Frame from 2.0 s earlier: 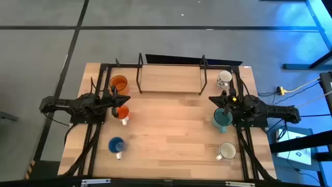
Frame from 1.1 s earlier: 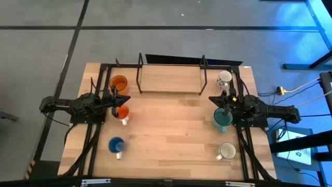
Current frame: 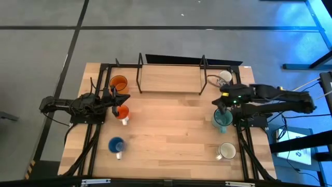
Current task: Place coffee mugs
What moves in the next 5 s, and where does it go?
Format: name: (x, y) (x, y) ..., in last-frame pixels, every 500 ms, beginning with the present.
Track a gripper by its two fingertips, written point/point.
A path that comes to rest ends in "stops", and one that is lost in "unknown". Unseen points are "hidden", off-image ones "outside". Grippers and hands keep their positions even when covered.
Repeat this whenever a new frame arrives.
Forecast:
teal mug: (222, 119) (222, 119) (222, 119) (222, 119) (216, 118) (206, 116) (196, 115) (191, 112) (190, 109) (189, 108) (187, 109)
robot's right gripper: (212, 104)/(212, 104) (216, 113)/(216, 113) (214, 118)/(219, 116) (211, 118)/(218, 115) (213, 118)/(215, 117) (214, 118)/(214, 118) (196, 117)/(196, 117) (192, 114)/(192, 114) (185, 109)/(185, 109) (182, 109)/(182, 108) (180, 110)/(182, 106)

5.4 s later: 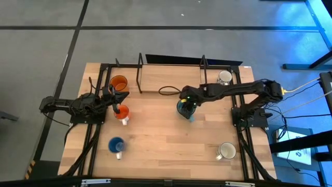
teal mug: (186, 109) (186, 109) (186, 109) (185, 109) (185, 108) (184, 110) (183, 111) (183, 111) (183, 110) (183, 104) (183, 85)
robot's right gripper: (181, 110)/(184, 106) (194, 110)/(197, 105) (200, 119)/(203, 114) (195, 125)/(198, 121) (187, 119)/(192, 115) (191, 118)/(195, 113) (196, 116)/(198, 111) (191, 115)/(192, 110) (189, 116)/(189, 113) (190, 113)/(190, 111) (188, 93)/(189, 92)

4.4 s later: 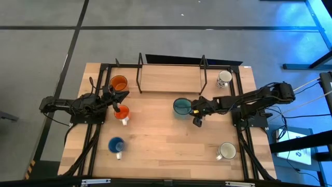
teal mug: (183, 109) (183, 88) (182, 73) (190, 61) (191, 62) (184, 68) (174, 75) stops
robot's left gripper: (129, 92)/(129, 92) (129, 92)/(129, 92) (129, 92)/(129, 92) (129, 92)/(129, 92) (129, 92)/(129, 92) (129, 92)/(129, 92) (129, 91)/(129, 91) (128, 91)/(128, 94) (138, 87)/(139, 89) (161, 78)/(163, 80) (163, 79)/(165, 81)
robot's right gripper: (189, 114)/(190, 112) (188, 97)/(189, 96) (184, 82)/(186, 81) (189, 71)/(191, 71) (190, 72)/(192, 72) (180, 76)/(182, 76) (175, 83)/(177, 83) (173, 84)/(179, 81) (185, 91)/(188, 84) (202, 88)/(204, 79) (207, 91)/(208, 83)

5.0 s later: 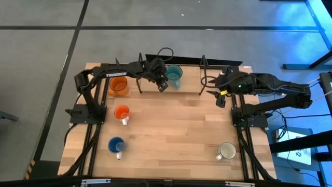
teal mug: (173, 76) (177, 74) (184, 71) (188, 69) (190, 69) stops
robot's left gripper: (163, 79)/(165, 81) (169, 74)/(170, 76) (176, 71)/(177, 73) (179, 67)/(180, 69) (181, 68)/(182, 70) (182, 67)/(183, 69) (183, 65)/(184, 68) (167, 70)/(168, 72) (137, 73)/(138, 75) (122, 76)/(124, 78) (117, 77)/(123, 80)
robot's right gripper: (207, 91)/(208, 83) (205, 95)/(208, 88) (204, 95)/(207, 88) (204, 95)/(207, 88) (204, 95)/(207, 88) (204, 95)/(207, 88) (204, 94)/(207, 88) (203, 93)/(206, 87) (200, 93)/(203, 87) (196, 95)/(200, 89) (195, 98)/(198, 92)

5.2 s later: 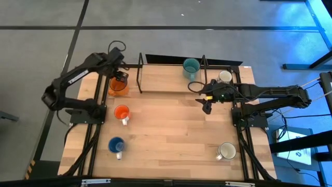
large orange mug: (119, 86) (119, 86) (119, 86) (120, 85) (123, 84) (121, 70) (131, 63) (141, 56) (152, 61) (162, 66) (170, 68)
robot's left gripper: (114, 76)/(120, 78) (114, 75)/(119, 78) (114, 77)/(119, 80) (116, 77)/(118, 79) (117, 77)/(118, 78) (116, 64)/(116, 64) (118, 53)/(118, 53) (132, 51)/(133, 51) (151, 59)/(151, 59) (161, 62)/(161, 62) (163, 64)/(164, 64)
robot's right gripper: (195, 100)/(198, 93) (196, 102)/(198, 95) (196, 102)/(198, 95) (196, 101)/(198, 94) (196, 101)/(198, 94) (196, 101)/(198, 94) (195, 100)/(198, 93) (196, 98)/(199, 91) (199, 91)/(202, 85) stops

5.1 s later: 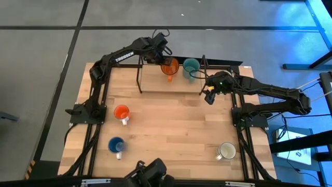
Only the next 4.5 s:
robot's left gripper: (164, 64)/(164, 64) (166, 65)/(166, 65) (167, 64)/(169, 64) (168, 59)/(170, 59) (168, 66)/(170, 68) (153, 72)/(155, 75) (140, 79)/(142, 81) (140, 74)/(142, 77) stops
robot's right gripper: (202, 91)/(205, 85) (202, 91)/(205, 85) (202, 91)/(205, 85) (202, 91)/(205, 85) (201, 93)/(204, 87) (198, 91)/(201, 86) (207, 77)/(213, 74) (217, 73)/(224, 72) (218, 78)/(224, 77) (218, 81)/(223, 79)

